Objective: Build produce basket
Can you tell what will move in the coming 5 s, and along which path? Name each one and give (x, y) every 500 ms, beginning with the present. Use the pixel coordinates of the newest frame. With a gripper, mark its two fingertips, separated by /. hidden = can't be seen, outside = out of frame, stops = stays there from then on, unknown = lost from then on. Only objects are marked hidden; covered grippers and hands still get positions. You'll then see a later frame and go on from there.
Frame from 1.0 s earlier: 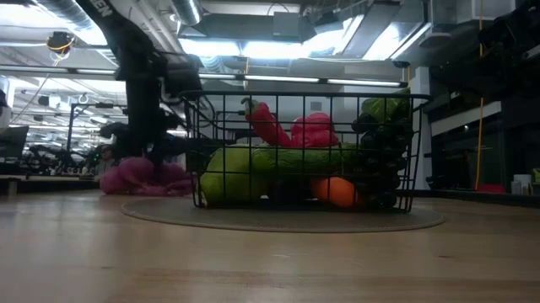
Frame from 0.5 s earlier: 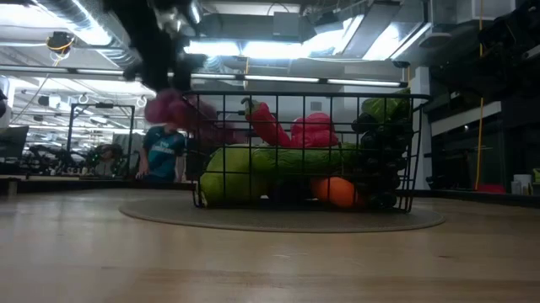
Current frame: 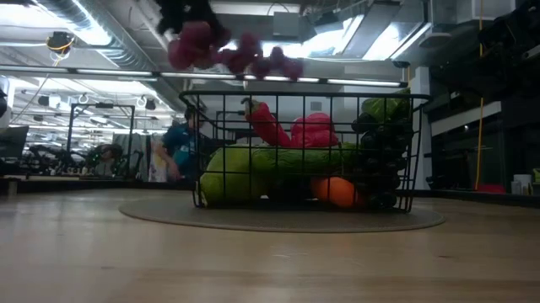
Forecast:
purple grape bunch: (229, 53) (271, 59) (279, 97) (278, 107) stops
robot's left gripper: (214, 51)/(223, 46) (258, 41)/(264, 33) (273, 96)/(280, 93) (272, 104)/(281, 100) (276, 89)/(288, 83) (267, 85)/(279, 79) (226, 35)/(233, 21) (185, 54)/(186, 42) (157, 68)/(156, 53) (151, 89)/(149, 76) (151, 92)/(143, 82)

